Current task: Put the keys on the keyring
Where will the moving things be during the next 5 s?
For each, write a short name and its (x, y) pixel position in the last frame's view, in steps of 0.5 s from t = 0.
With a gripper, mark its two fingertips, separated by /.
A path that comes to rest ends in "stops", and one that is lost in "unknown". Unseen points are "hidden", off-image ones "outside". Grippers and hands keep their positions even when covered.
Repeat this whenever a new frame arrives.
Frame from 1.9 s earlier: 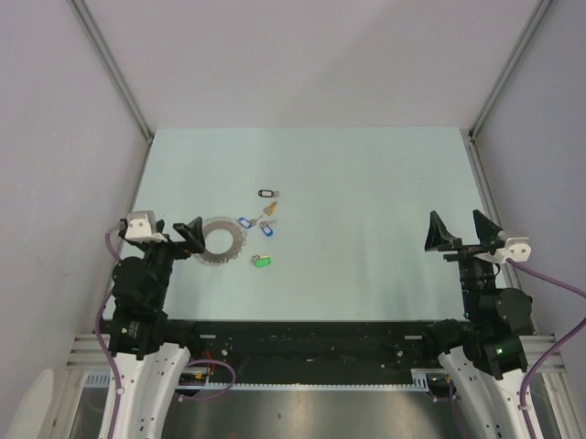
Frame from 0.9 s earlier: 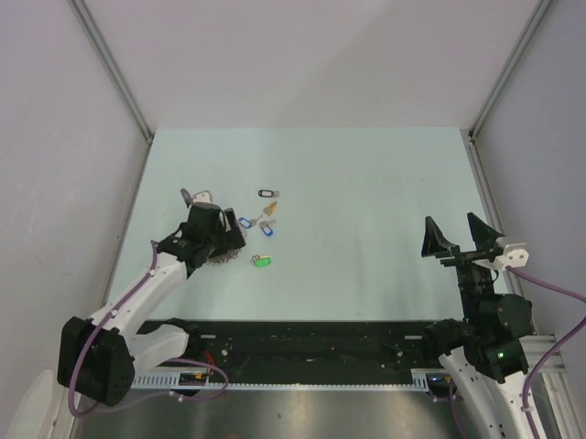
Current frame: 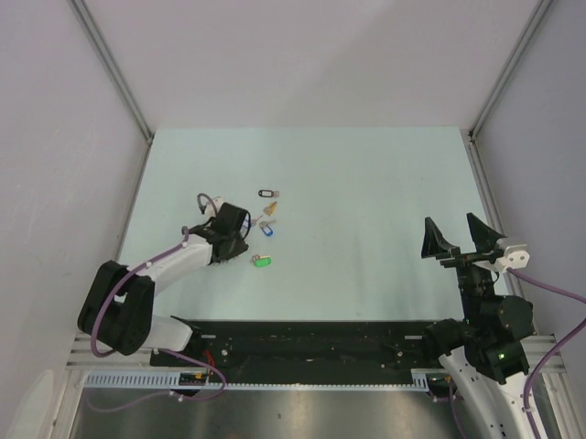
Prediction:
metal disc with keyrings: (220, 241) hidden hidden (211, 238) (298, 208) (349, 237) (341, 249) (337, 253) stops
robot's left gripper: (233, 251)/(240, 247) (229, 253)/(237, 249) (227, 249)/(227, 249) (224, 229)/(224, 229) (301, 192)/(301, 192) (342, 243)/(342, 243) (303, 253)/(327, 267) (243, 208)/(275, 210) (218, 210)/(251, 209) (211, 210)/(244, 208) (210, 210)/(243, 208)
robot's right gripper: (428, 216)/(468, 212) (428, 217)/(467, 212) (427, 217)/(466, 212) (426, 217)/(466, 212) (426, 217)/(466, 213) (396, 218)/(430, 207) (369, 237)/(395, 224) (336, 254)/(362, 244) (315, 266)/(332, 262) (320, 270)/(325, 269) (326, 270)/(326, 270)

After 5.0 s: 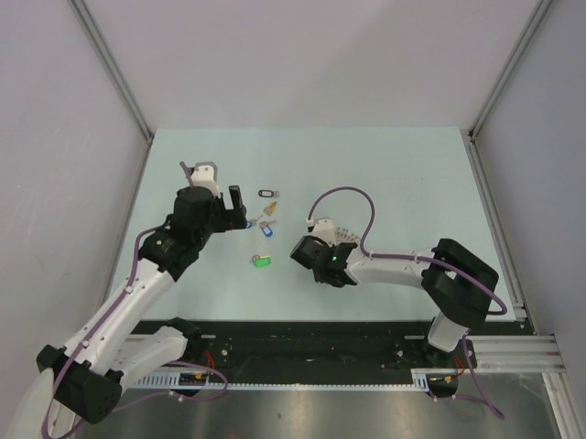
metal disc with keyrings: (336, 253) (337, 250) (341, 234) (334, 231) (320, 245) (326, 239) (327, 241) (324, 248) (326, 243) (317, 253) (314, 262)
robot's left gripper: (210, 210)/(243, 208) (216, 210)/(248, 209) (256, 207)/(280, 218) (296, 199)/(309, 216) (320, 214)/(322, 224) (324, 227)/(324, 229) (325, 226)/(325, 230) (322, 231)/(323, 239) (326, 235)/(326, 240) (321, 239)/(321, 239) (314, 243)/(314, 243)
robot's right gripper: (326, 270)/(326, 270) (330, 264)/(330, 264) (339, 226)/(339, 226) (340, 208)/(340, 208) (329, 217)/(329, 217) (327, 222)/(327, 222) (326, 224)/(326, 224) (324, 227)/(324, 227) (322, 229)/(322, 229) (325, 232)/(326, 231) (320, 247)/(327, 234)

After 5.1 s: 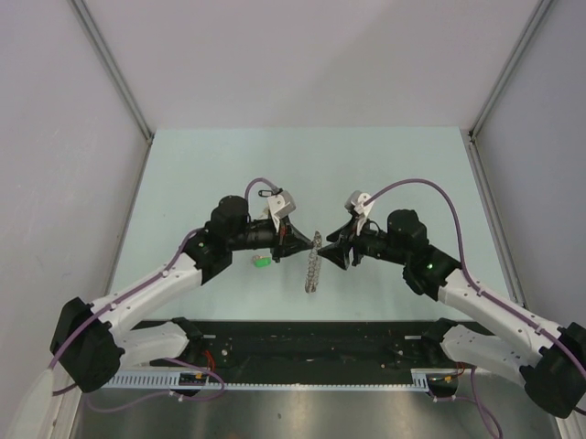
metal disc with keyrings: (314, 262) (314, 268) (311, 264) (305, 264) (305, 265) (297, 248) (261, 218) (238, 207) stops
key with green tag: (261, 261) (261, 261) (261, 261) (261, 261) (261, 261) (261, 261) (261, 261) (261, 261) hidden hidden (292, 268)
robot's left gripper: (313, 245)/(313, 245) (315, 252)/(315, 252) (312, 252)/(312, 252) (306, 255)/(306, 255) (307, 255)/(307, 255) (299, 236)/(299, 236) (256, 197)/(256, 197) (230, 186)/(230, 186) stops
robot's right gripper: (318, 250)/(327, 237) (319, 242)/(328, 231) (327, 238)/(340, 224) (320, 256)/(334, 234) (314, 262)/(325, 240) (312, 259)/(323, 238) (281, 268)/(291, 249) (256, 270)/(265, 255) (249, 265)/(255, 254) (262, 261)/(262, 261) (298, 269)/(298, 269)

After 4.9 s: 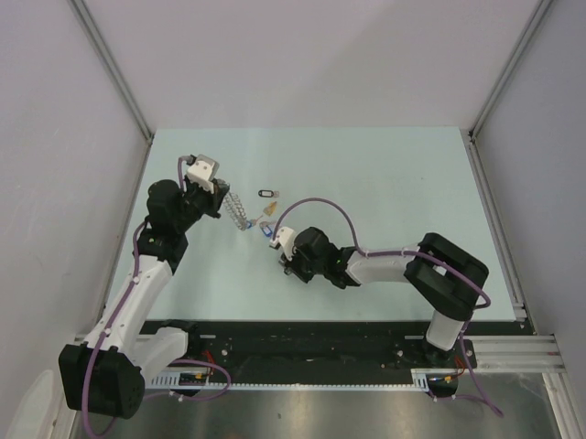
metal disc with keyrings: (234, 209) (235, 210) (236, 210) (236, 211) (237, 211) (239, 216) (242, 222) (244, 228) (242, 226) (236, 226) (232, 223)
key with green tag: (290, 268) (301, 269) hidden hidden hidden hidden hidden (303, 264) (301, 262) stops
robot's left gripper: (228, 186)/(228, 186) (230, 189)/(230, 189) (230, 189)/(230, 189) (231, 189)/(231, 189) (231, 190)/(231, 190) (236, 192)/(236, 192) (256, 208)/(256, 208) (241, 207)/(241, 207) (233, 203)/(233, 203) (232, 203)/(232, 203) (226, 201)/(226, 201)
robot's right gripper: (291, 268)/(291, 268) (306, 268)/(312, 261) (302, 274)/(307, 264) (302, 276)/(305, 268) (304, 269)/(304, 269) (313, 233)/(313, 233) (316, 232)/(316, 232) (306, 255)/(306, 255) (300, 256)/(300, 256) (301, 261)/(304, 256) (292, 246)/(301, 240)

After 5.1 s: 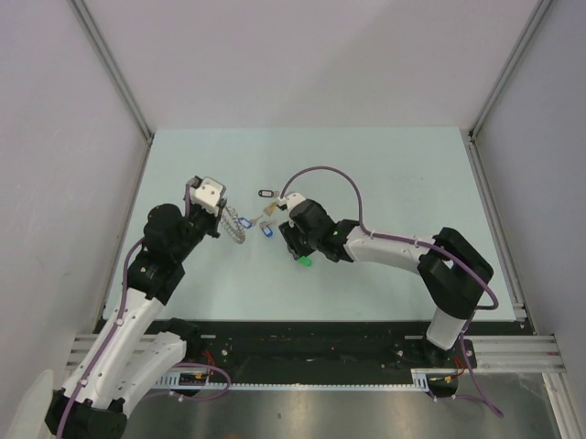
metal disc with keyrings: (232, 222) (232, 221) (232, 221) (232, 222) (232, 222) (232, 222) (233, 223) (234, 224) (234, 224) (240, 226) (252, 231)
key with green tag: (303, 260) (305, 262) (305, 259) (313, 264) (317, 274) (317, 274) (317, 274) (317, 274) (315, 275) (313, 267) (311, 247)
robot's left gripper: (225, 200)/(225, 200) (222, 200)/(222, 200) (222, 200)/(222, 200) (223, 200)/(223, 200) (223, 200)/(223, 200) (224, 200)/(224, 200) (224, 201)/(224, 201) (226, 201)/(226, 201) (226, 201)/(226, 201) (228, 202)/(228, 202) (250, 212)/(250, 212)
robot's right gripper: (290, 248)/(301, 242) (293, 255)/(301, 250) (303, 247)/(303, 247) (320, 258)/(320, 258) (308, 259)/(316, 255) (309, 260)/(316, 255) (310, 267)/(314, 264) (312, 269)/(315, 267) (313, 270)/(313, 270) (311, 258)/(311, 258) (312, 240)/(312, 240)

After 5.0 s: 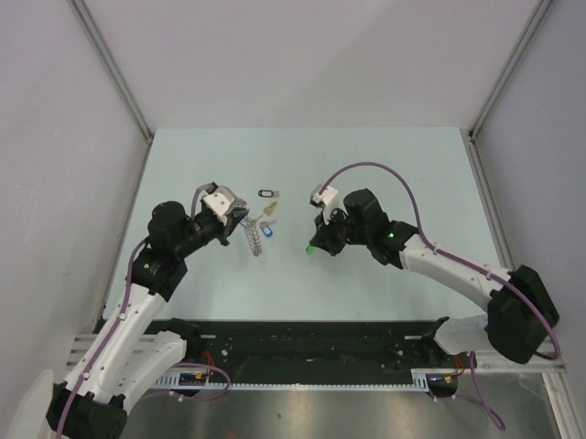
metal disc with keyrings: (251, 231) (280, 232) (292, 241) (295, 248) (297, 250) stops
key with green tag: (311, 248) (315, 230) (317, 226) (313, 231) (311, 234) (310, 237) stops
robot's left gripper: (247, 210)/(247, 210) (280, 216)/(280, 216) (293, 228)/(293, 228) (295, 235)/(295, 235) (298, 239)/(298, 239) stops
robot's right gripper: (311, 241)/(311, 241) (315, 222)/(315, 222) (319, 219)/(319, 219) (316, 225)/(316, 225) (313, 229)/(313, 229) (310, 233)/(310, 233) stops

